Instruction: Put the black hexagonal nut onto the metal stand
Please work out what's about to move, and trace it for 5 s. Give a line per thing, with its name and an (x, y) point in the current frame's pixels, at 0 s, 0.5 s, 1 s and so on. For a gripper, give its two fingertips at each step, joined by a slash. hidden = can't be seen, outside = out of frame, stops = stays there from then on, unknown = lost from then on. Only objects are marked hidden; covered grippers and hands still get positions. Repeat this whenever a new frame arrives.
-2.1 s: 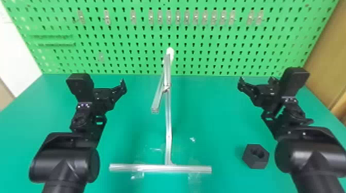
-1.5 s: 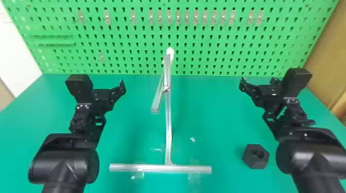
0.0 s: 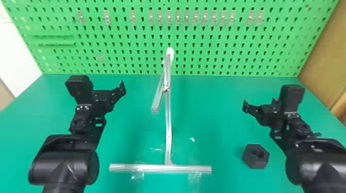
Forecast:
black hexagonal nut: (256, 156) (256, 156) (256, 156) (256, 156) (255, 156) (255, 157) (256, 155) (257, 154) (258, 147) (258, 120) (257, 93)
robot's right gripper: (245, 99)/(272, 98) (249, 120)/(274, 118) (253, 134)/(278, 133) (256, 144)/(281, 143) (255, 149)/(280, 148) (256, 151)/(280, 151) (259, 151)/(273, 150) (261, 152)/(268, 151) (262, 142)/(269, 141) (260, 113)/(268, 112) (259, 87)/(266, 85)

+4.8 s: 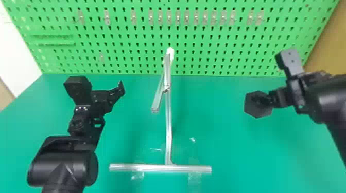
black hexagonal nut: (258, 105) (255, 74) (239, 59) (221, 50) (207, 42) (193, 37) (180, 39) (174, 43) (172, 45) (170, 48) (171, 52)
robot's right gripper: (261, 98)/(268, 96) (256, 67)/(263, 64) (239, 49)/(246, 46) (221, 43)/(227, 39) (208, 33)/(214, 30) (191, 29)/(197, 26) (178, 30)/(184, 27) (172, 35)/(178, 31) (171, 38)/(177, 35) (169, 40)/(175, 37) (171, 44)/(176, 41)

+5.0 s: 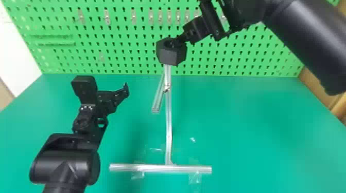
black hexagonal nut: (171, 52) (172, 53) (171, 54) (170, 74) (170, 79) stops
robot's right gripper: (171, 44)/(176, 41) (171, 46)/(176, 43) (170, 47)/(176, 43) (167, 50)/(180, 43) (166, 51)/(186, 39) (171, 21)/(193, 11) outside outside (239, 35)/(262, 40) (237, 63)/(263, 67) (231, 82)/(258, 82)

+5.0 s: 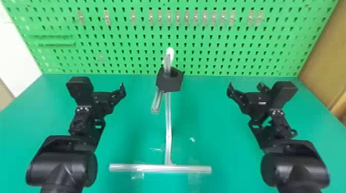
robot's right gripper: (231, 82)/(258, 82) (229, 88)/(256, 87) (232, 87)/(259, 87) (238, 86)/(266, 86) stops

